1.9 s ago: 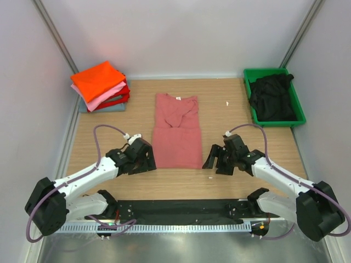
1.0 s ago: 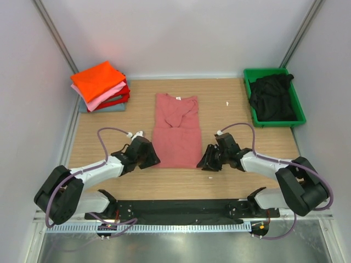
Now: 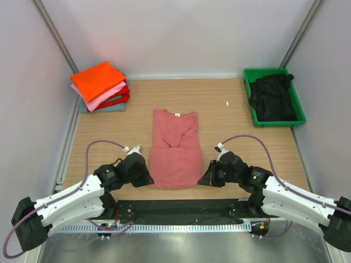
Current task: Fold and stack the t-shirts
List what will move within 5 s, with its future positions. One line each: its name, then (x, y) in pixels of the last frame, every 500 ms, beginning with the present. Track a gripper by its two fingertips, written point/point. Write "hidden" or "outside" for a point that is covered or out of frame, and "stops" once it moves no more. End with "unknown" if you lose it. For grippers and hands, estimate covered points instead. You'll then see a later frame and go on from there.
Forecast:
salmon pink t-shirt: (176, 150) (175, 138) (174, 135) (175, 129) (175, 129) (177, 130) (179, 133) stops
robot's left gripper: (153, 181)/(153, 181) (149, 156)/(150, 156) (151, 132)/(151, 132) (151, 108)/(160, 104) (146, 113)/(156, 110) (158, 142)/(164, 140) (159, 148)/(169, 145) (143, 132)/(156, 127) (153, 127)/(161, 123) (170, 128)/(171, 128) (166, 120)/(167, 120)
robot's right gripper: (199, 182)/(200, 182) (200, 154)/(201, 154) (201, 131)/(202, 131) (193, 100)/(205, 104) (189, 114)/(202, 117) (182, 133)/(187, 136) (184, 127)/(195, 130) (191, 152)/(206, 153) (191, 167)/(203, 168) (188, 167)/(199, 168) (190, 168)/(202, 168)

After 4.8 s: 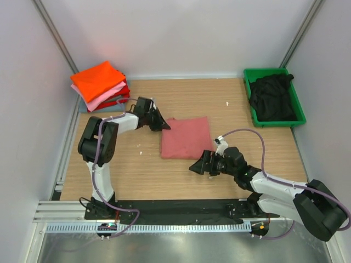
salmon pink t-shirt: (186, 138) (171, 127) (168, 125) (158, 107) (147, 80) (132, 56) (118, 50) (112, 52) (106, 58) (99, 64) (97, 79)
robot's left gripper: (169, 128)/(169, 128) (160, 112)/(161, 111) (159, 116)/(159, 115) (153, 91)/(154, 91) (143, 64)/(143, 64) (122, 39)/(122, 39) (109, 34)/(110, 34) (101, 34)/(101, 34) (92, 41)/(92, 41) (82, 45)/(82, 45) (81, 67)/(82, 65)

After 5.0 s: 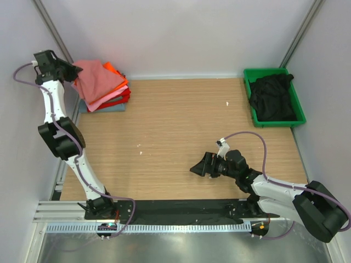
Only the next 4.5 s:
salmon pink t-shirt: (97, 81) (98, 82) (94, 85) (91, 87) (89, 87) stops
robot's left gripper: (80, 71)/(81, 69) (80, 77)/(83, 71) (71, 97)/(78, 87) (61, 106)/(70, 91) (85, 66)/(100, 54) (89, 78)/(105, 73) (93, 69)/(109, 66) (91, 73)/(106, 70) (104, 60)/(123, 58) (123, 102)/(145, 102)

